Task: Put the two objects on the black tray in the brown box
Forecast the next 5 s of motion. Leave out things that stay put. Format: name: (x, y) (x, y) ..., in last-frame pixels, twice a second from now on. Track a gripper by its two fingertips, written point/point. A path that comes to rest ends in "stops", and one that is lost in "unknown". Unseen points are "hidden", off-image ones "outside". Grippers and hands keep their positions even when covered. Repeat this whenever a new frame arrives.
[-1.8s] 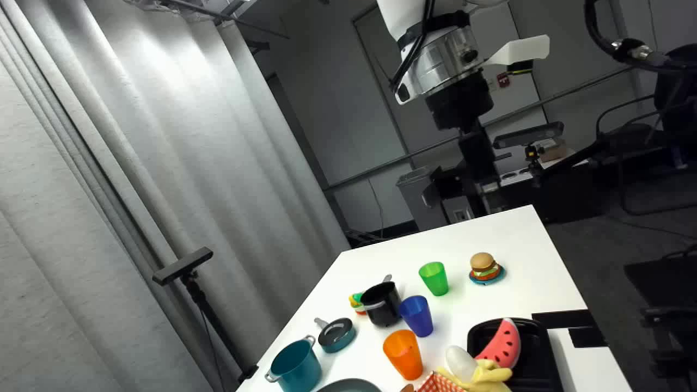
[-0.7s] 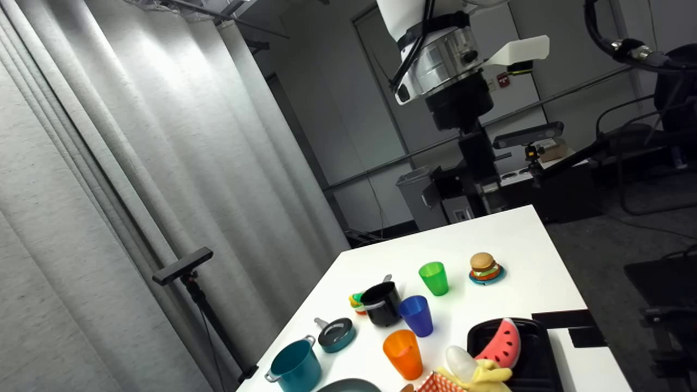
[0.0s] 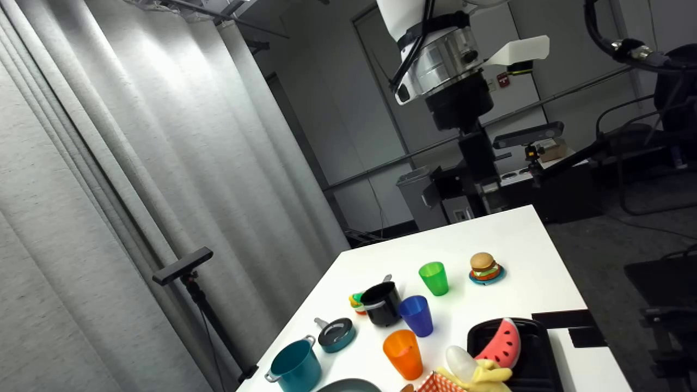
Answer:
gripper: (494, 182)/(498, 204) (494, 183)/(498, 204) (495, 186)/(500, 208) (485, 209)/(490, 235) (470, 244)/(472, 274) (466, 267)/(467, 300) (468, 287)/(468, 321) (472, 304)/(473, 341) (470, 318)/(470, 356) (471, 330)/(471, 369) (464, 341)/(464, 381)

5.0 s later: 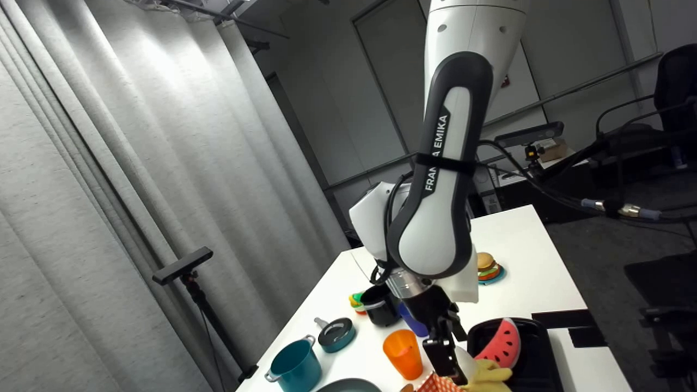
yellow plush peeled banana: (475, 372) (476, 373) (477, 376) (463, 368) (428, 342) (416, 358) (407, 375) (415, 385) hidden hidden hidden
gripper: (464, 341)/(464, 381) (462, 347)/(461, 388) (465, 363)/(464, 383) (454, 362)/(454, 368) (415, 332)/(415, 338) (387, 335)/(387, 342) (389, 370)/(389, 378) (399, 372)/outside (401, 354)/outside (402, 342)/outside (418, 322)/(420, 365)

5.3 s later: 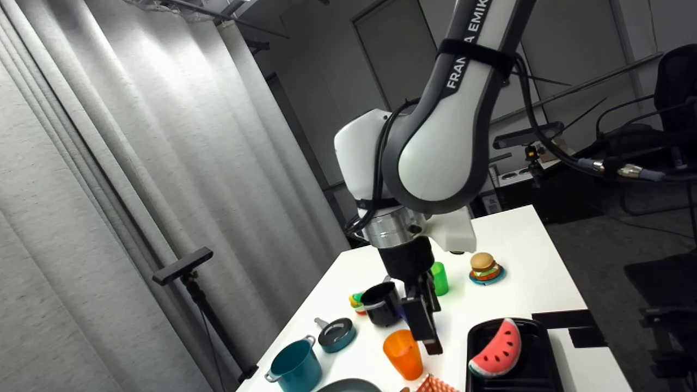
gripper: (435, 311)/(436, 350) (459, 304)/(464, 340) (474, 304)/(489, 336) (483, 306)/(502, 334) (485, 317)/(504, 346) (486, 327)/(506, 357) (488, 335)/(507, 366) (489, 339)/(509, 371) (496, 343)/(516, 374) (498, 351)/(511, 372) (500, 359)/(503, 364)

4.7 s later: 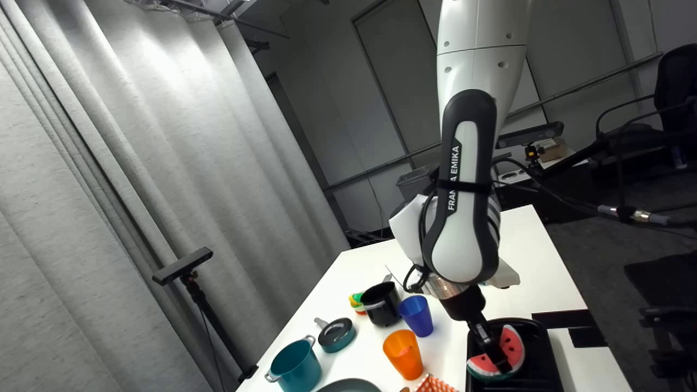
plush watermelon slice: (499, 356) (482, 346) (465, 336) (440, 334) (421, 354) (421, 375) (432, 385) (440, 389) (443, 391) hidden hidden
gripper: (499, 354)/(508, 370) (499, 359)/(501, 363) (475, 343)/(477, 347) (442, 330)/(444, 333) (418, 356)/(421, 360) (419, 384)/(423, 388) outside outside (432, 391)/outside (424, 377)/outside (421, 362)/outside

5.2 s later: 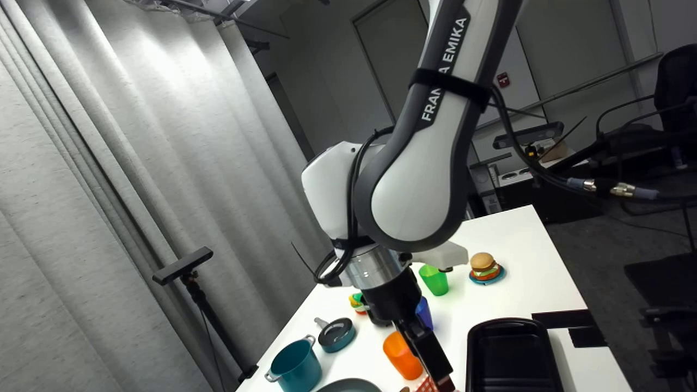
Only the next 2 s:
gripper: (419, 351)/(447, 388) (420, 317)/(439, 347) (431, 297)/(447, 324) (436, 288)/(452, 314) (438, 289)/(454, 315)

